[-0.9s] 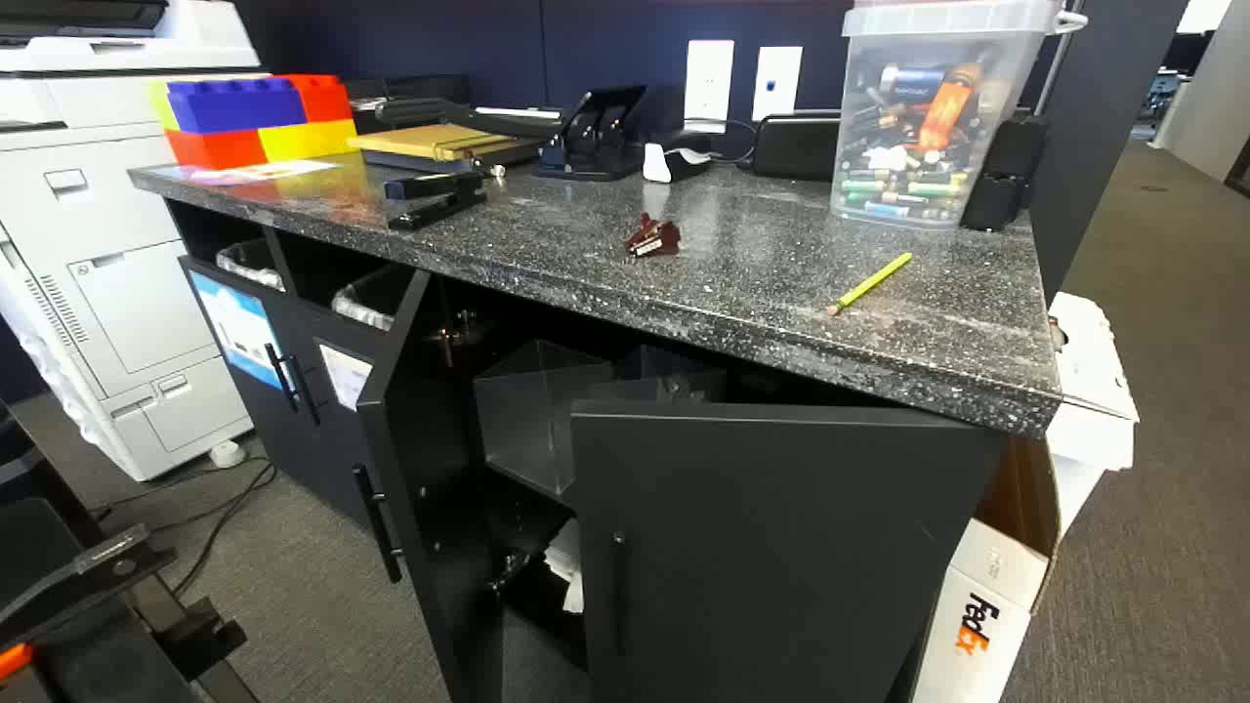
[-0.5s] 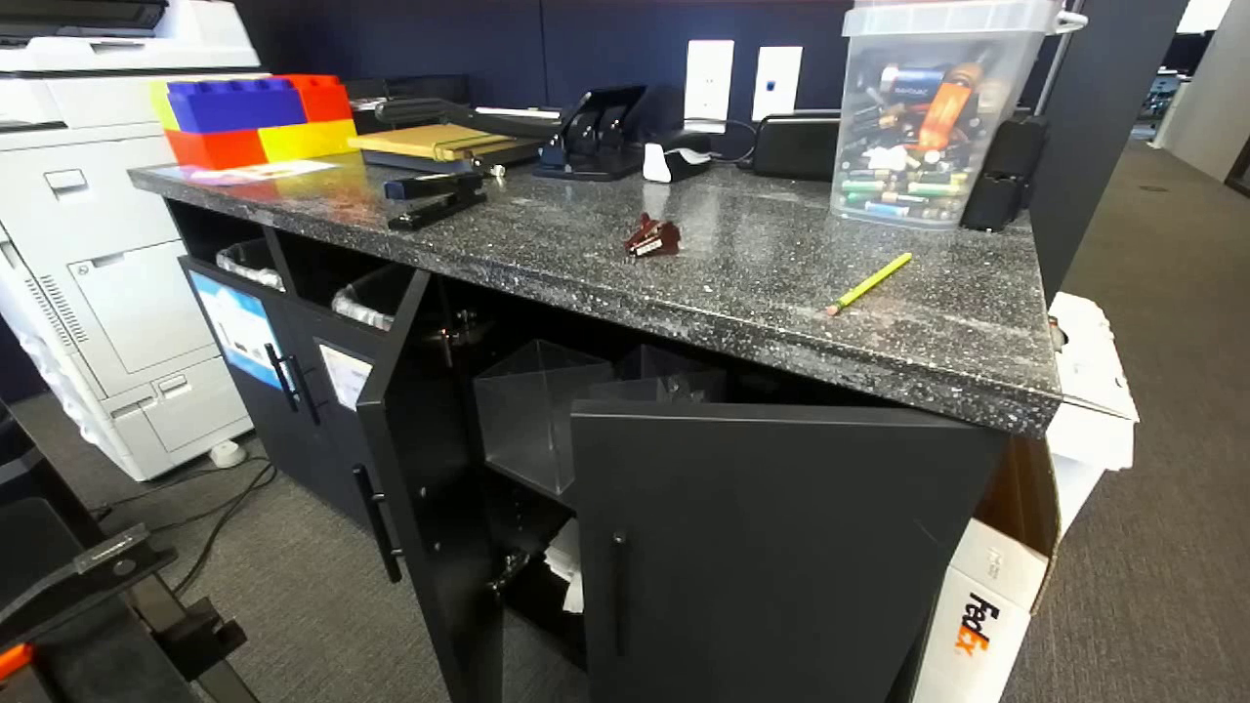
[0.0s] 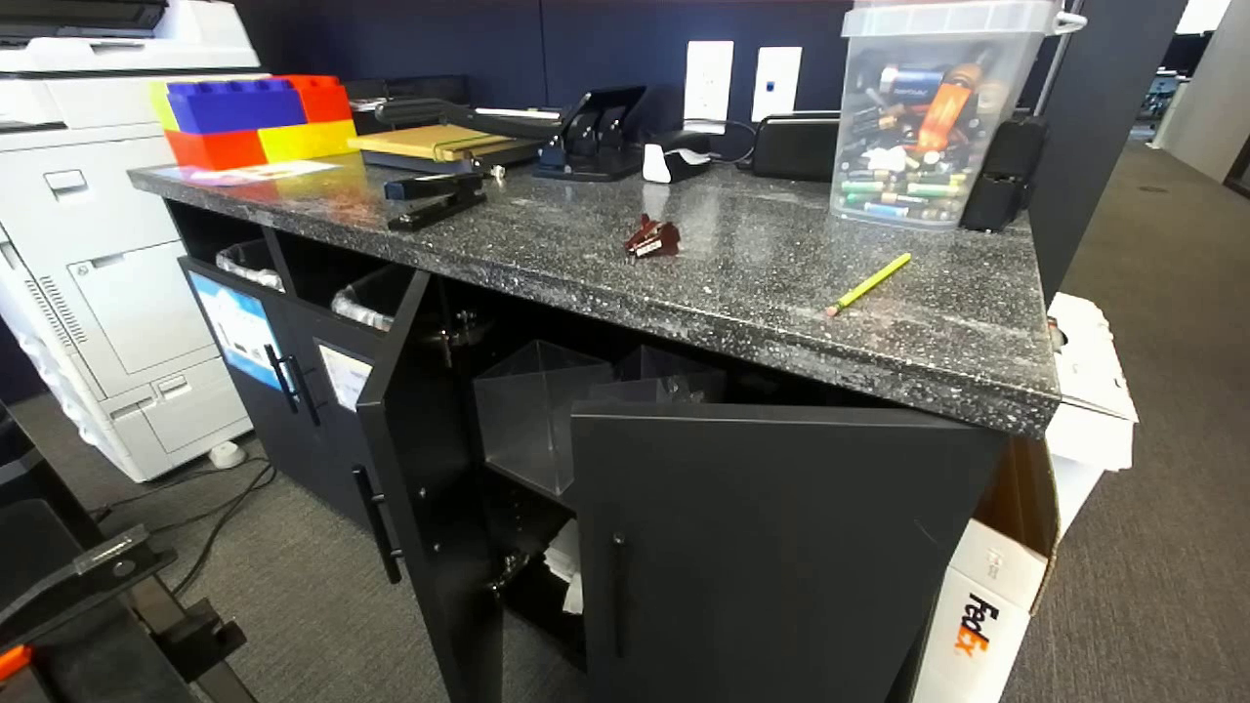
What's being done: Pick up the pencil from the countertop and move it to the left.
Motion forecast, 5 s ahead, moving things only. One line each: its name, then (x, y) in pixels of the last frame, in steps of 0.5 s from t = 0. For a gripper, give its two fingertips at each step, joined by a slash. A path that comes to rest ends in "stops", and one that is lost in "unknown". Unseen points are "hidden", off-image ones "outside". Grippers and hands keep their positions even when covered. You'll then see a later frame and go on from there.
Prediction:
yellow pencil: (867, 285) (867, 285) (867, 285) (867, 285) (867, 285) (867, 285) (867, 285) (891, 285) (926, 262) (813, 54) (582, 66)
gripper: outside outside outside/(666, 16) (816, 161)/(732, 147) (854, 218)/(789, 191) (872, 277)/(821, 240) (869, 318)/(831, 281) (865, 310)/(852, 297) (864, 271)/(860, 267) (771, 60)/(765, 59) (554, 76)/(549, 76)

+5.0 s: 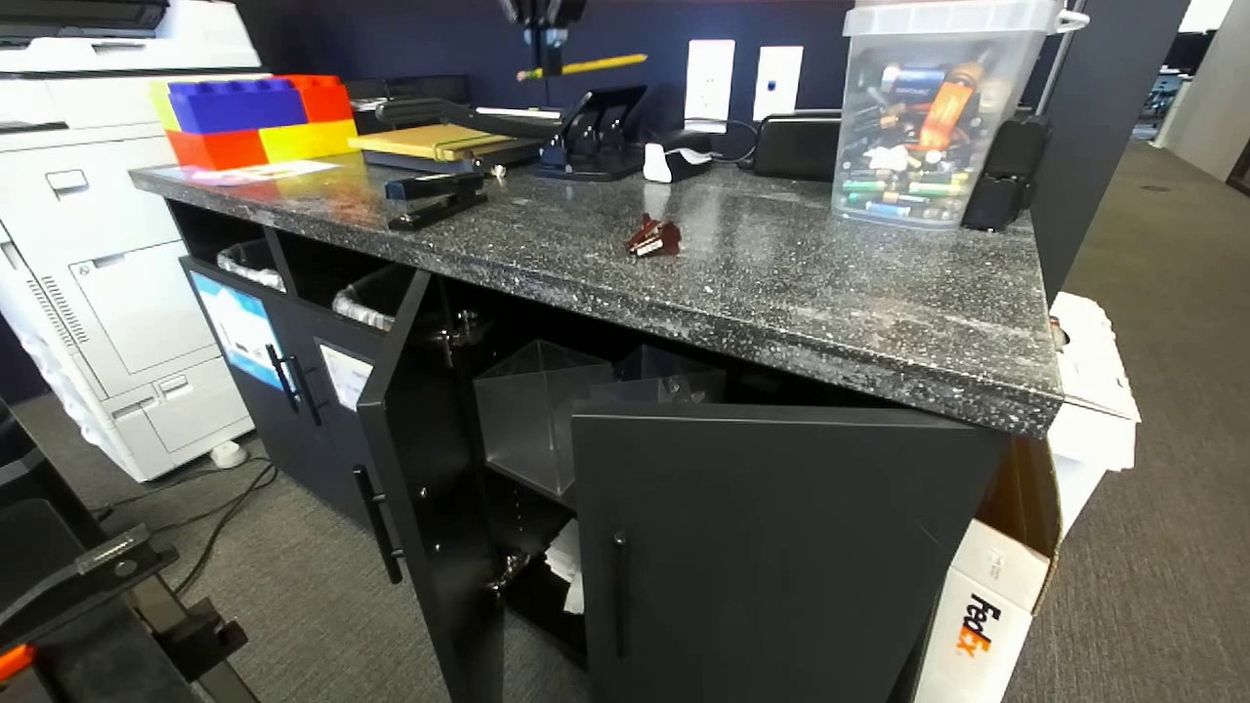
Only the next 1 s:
yellow pencil: (582, 66) (565, 135) (548, 203)
gripper: (554, 76)/(549, 76) (515, 226)/(510, 226) (531, 244)/(510, 243)

